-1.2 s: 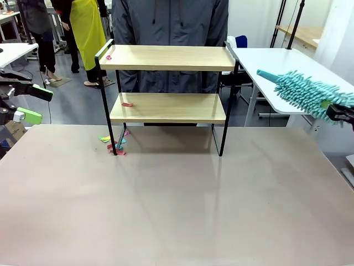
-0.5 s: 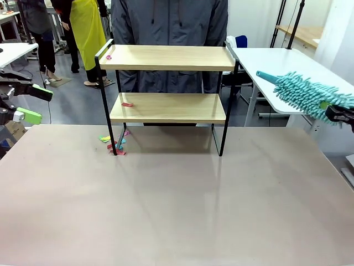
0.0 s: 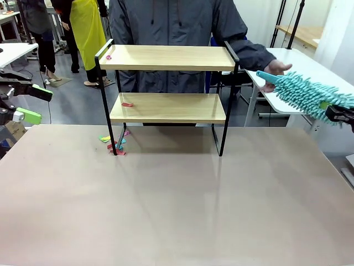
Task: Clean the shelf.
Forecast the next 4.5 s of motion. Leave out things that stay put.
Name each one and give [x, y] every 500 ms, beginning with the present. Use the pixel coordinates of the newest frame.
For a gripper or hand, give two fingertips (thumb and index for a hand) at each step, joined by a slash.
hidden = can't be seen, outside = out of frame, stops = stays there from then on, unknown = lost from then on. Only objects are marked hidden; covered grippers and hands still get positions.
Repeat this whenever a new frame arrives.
teal microfiber duster: [311, 96] [310, 96] [309, 94] [309, 93] [310, 93] [313, 95] [290, 100] [267, 104] hidden hidden
human hand: [292, 65]/[277, 89] [287, 74]/[273, 86] [285, 73]/[272, 86] [284, 71]/[271, 84] [285, 71]/[272, 84] [288, 73]/[274, 86] [270, 82]/[260, 91] [252, 90]/[245, 96] outside outside
robot's right gripper: [327, 105]/[323, 105] [329, 105]/[321, 105] [338, 102]/[324, 102] outside outside stops

